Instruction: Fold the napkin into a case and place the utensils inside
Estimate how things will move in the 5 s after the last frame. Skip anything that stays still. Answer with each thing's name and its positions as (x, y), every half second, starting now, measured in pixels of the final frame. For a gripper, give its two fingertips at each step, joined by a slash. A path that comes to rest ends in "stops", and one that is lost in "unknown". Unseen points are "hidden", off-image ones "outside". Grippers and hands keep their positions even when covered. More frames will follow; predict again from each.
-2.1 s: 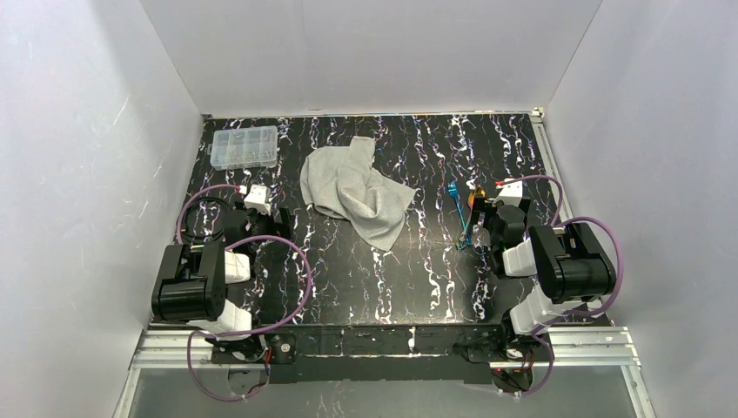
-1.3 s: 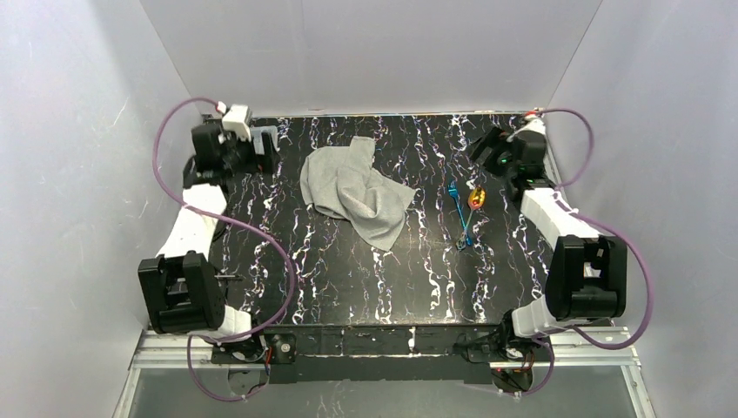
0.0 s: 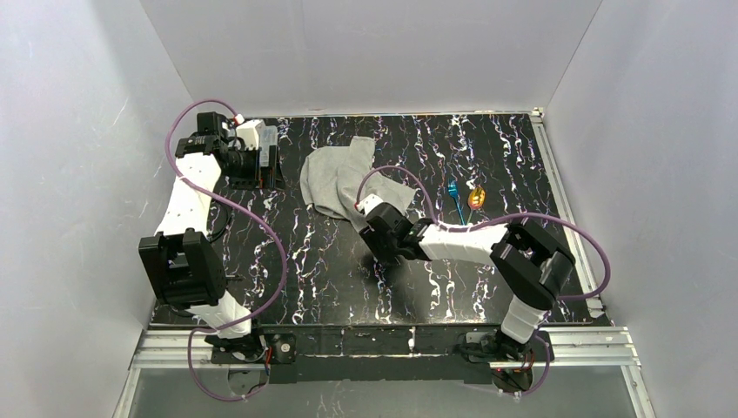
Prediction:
grey cloth napkin: (355, 192) (354, 190) (356, 186) (357, 189) (357, 199) (360, 215) (368, 227) (366, 224) (366, 222) (366, 223) (363, 215)
left gripper: (276, 187)/(274, 147) (284, 194)/(286, 155) (289, 198)/(301, 174) (298, 198)/(317, 189) (315, 198)/(338, 190) (328, 212)/(353, 209) (329, 214)/(353, 212) (328, 192)/(349, 195) (331, 193)/(347, 198) (343, 192)/(349, 196) (347, 169)/(351, 171)
right gripper: (369, 242)/(385, 262) (375, 237)/(383, 243) (372, 193)/(376, 196) (374, 164)/(378, 167) (389, 182)/(392, 185) (414, 237)/(418, 240) (426, 270)/(431, 271) (427, 263)/(431, 264) (426, 255)/(431, 256) (426, 256)/(430, 257) (431, 241)/(435, 244)

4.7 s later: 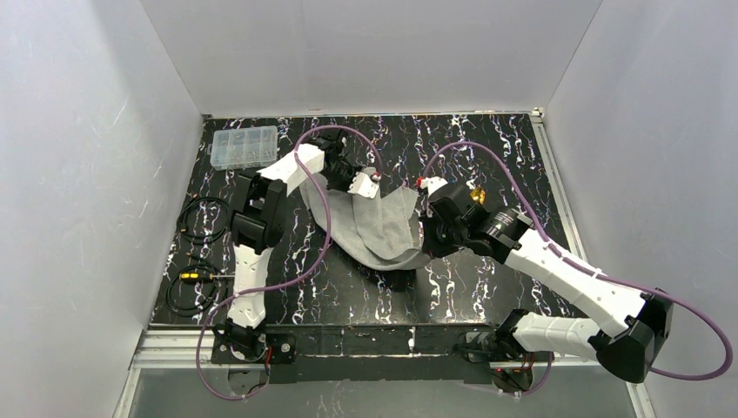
grey cloth napkin: (367, 222) (360, 209) (361, 185) (362, 143) (399, 184) (429, 207) (432, 208) (428, 204) (429, 210) (431, 203) (410, 209)
left gripper: (347, 189)/(351, 192) (347, 150)/(351, 152) (315, 107)/(320, 108) (245, 79)/(253, 75) (219, 135)/(228, 127) (276, 221)/(297, 212) (328, 281)/(354, 277) (365, 308)/(391, 310) (398, 299)/(411, 300) (400, 232)/(405, 229) (335, 197)/(336, 192)
right gripper: (428, 254)/(432, 255) (434, 230)/(437, 233) (449, 189)/(452, 193) (465, 106)/(468, 110) (513, 113)/(516, 117) (467, 128)/(470, 132) (436, 117)/(440, 121) (439, 107)/(442, 111) (447, 118)/(451, 122) (455, 118)/(458, 121) (489, 127)/(492, 131)

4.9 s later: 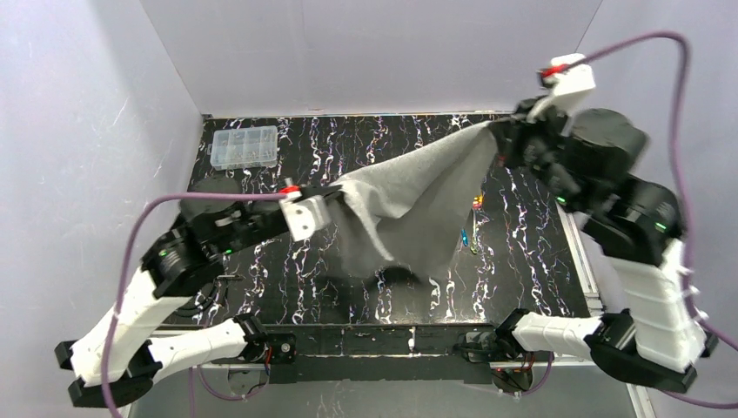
grey cloth napkin: (413, 203) (390, 254) (373, 239) (372, 235) (372, 234) (372, 234) (372, 234) (372, 234) (372, 230) (384, 213) (371, 228)
left gripper: (339, 193)/(340, 187) (308, 228)/(310, 224) (291, 204)/(295, 199) (286, 178)/(300, 148) (272, 267)/(300, 254) (271, 293)/(300, 287) (277, 295)/(299, 293) (291, 280)/(296, 278) (289, 264)/(294, 262) (292, 207)/(296, 204) (264, 192)/(267, 187)
right gripper: (490, 124)/(494, 128) (479, 150)/(482, 155) (423, 134)/(427, 137) (410, 141)/(449, 139) (414, 225)/(441, 220) (409, 246)/(433, 240) (406, 250)/(432, 246) (431, 268)/(462, 275) (439, 265)/(451, 269) (449, 204)/(452, 208) (463, 196)/(466, 200)

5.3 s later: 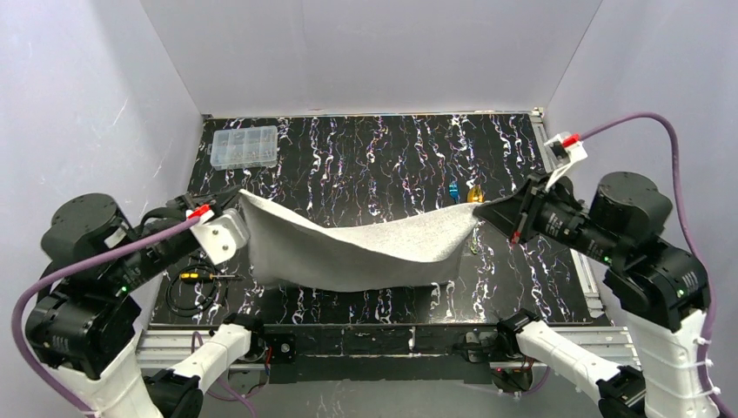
grey cloth napkin: (355, 247) (360, 283) (364, 249) (366, 230) (367, 221) stops
left gripper: (236, 196)/(240, 191) (257, 219)/(262, 215) (287, 175)/(292, 171) (304, 155)/(309, 152) (306, 144)/(316, 139) (298, 170)/(322, 157) (294, 224)/(324, 210) (292, 241)/(323, 232) (291, 248)/(323, 242) stops
right gripper: (474, 209)/(476, 214) (453, 206)/(457, 210) (420, 179)/(424, 183) (414, 161)/(425, 166) (419, 142)/(441, 152) (417, 151)/(438, 157) (402, 164)/(423, 164) (410, 156)/(429, 158) (415, 161)/(433, 163) (417, 175)/(434, 177) (419, 167)/(431, 169)

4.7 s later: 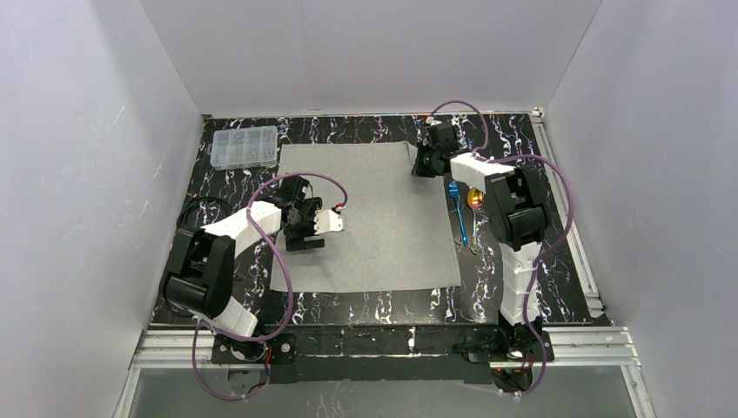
blue fork: (459, 214) (459, 214) (459, 214) (459, 214) (466, 214) (478, 220) stops
iridescent gold spoon: (474, 217) (474, 217) (474, 217) (474, 217) (474, 218) (487, 223) stops
left gripper: (291, 248)/(323, 242) (288, 247)/(322, 244) (288, 247)/(321, 244) (287, 247)/(321, 244) (287, 247)/(321, 244) (297, 254)/(333, 250) (293, 239)/(329, 230) (273, 285)/(308, 281) (265, 302)/(298, 301) (271, 296)/(289, 295) (278, 286)/(285, 286)
right gripper: (415, 173)/(431, 176) (423, 161)/(430, 164) (434, 155)/(441, 158) (440, 176)/(450, 179) (460, 197)/(469, 200) (472, 202)/(483, 206) (436, 226)/(459, 229) (437, 250)/(466, 253) (448, 279)/(470, 285) (454, 283)/(464, 285) (451, 274)/(462, 277)

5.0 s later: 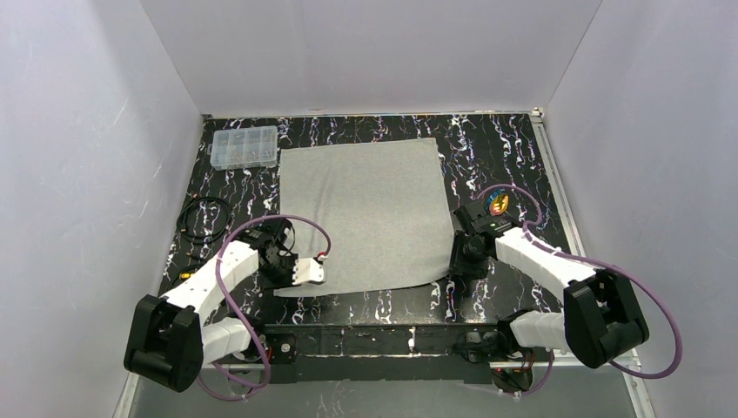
grey cloth napkin: (366, 217) (366, 217) (366, 217) (366, 216) (367, 215) (369, 228) (369, 230) (369, 216) (369, 208) (369, 205) (369, 201)
left gripper: (278, 286)/(285, 286) (273, 285)/(293, 283) (275, 291)/(290, 289) (279, 288)/(286, 288) (282, 271)/(287, 270) (277, 289)/(281, 288) (274, 277)/(279, 276) (280, 223)/(285, 221) (284, 196)/(289, 193) (286, 187)/(291, 185) (288, 178)/(293, 176)
right gripper: (451, 274)/(461, 277) (449, 275)/(468, 282) (450, 277)/(467, 282) (453, 275)/(463, 277) (456, 268)/(463, 269) (462, 281)/(467, 282) (455, 262)/(459, 262) (443, 213)/(448, 213) (439, 189)/(444, 189) (439, 182)/(444, 182) (439, 175)/(444, 175)

